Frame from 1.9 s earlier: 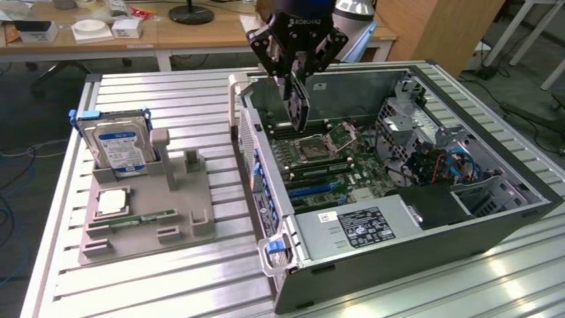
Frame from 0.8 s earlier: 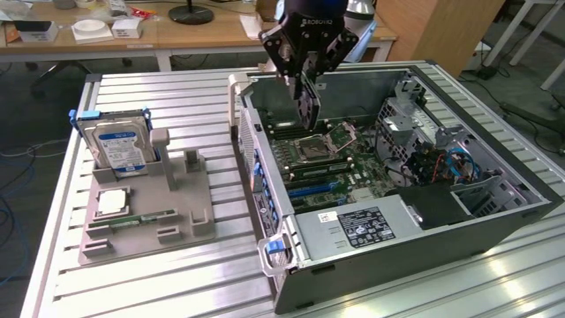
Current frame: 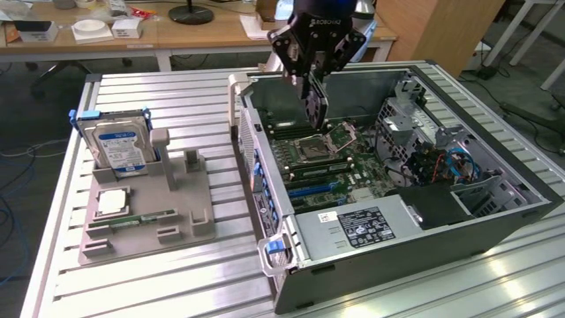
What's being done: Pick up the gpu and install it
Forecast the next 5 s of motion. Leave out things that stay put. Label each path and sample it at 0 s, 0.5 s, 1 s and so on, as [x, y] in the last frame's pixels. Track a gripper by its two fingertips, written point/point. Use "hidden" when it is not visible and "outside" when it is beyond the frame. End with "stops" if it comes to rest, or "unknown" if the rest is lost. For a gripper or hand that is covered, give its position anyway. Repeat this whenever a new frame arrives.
green and black graphics card: [312, 91] [315, 91] [320, 90] [324, 90] [327, 90] [330, 90] [333, 90] [335, 90] [340, 90] [343, 90] [348, 89]
gripper: [312, 96]/[302, 97] [316, 95]/[306, 96] [321, 95]/[310, 96] [324, 95]/[314, 96] [328, 94]/[318, 95] [331, 94]/[321, 95] [335, 94]/[324, 95] [337, 94]/[327, 95] [341, 93]/[331, 94] [346, 93]/[337, 94] [351, 93]/[341, 94]

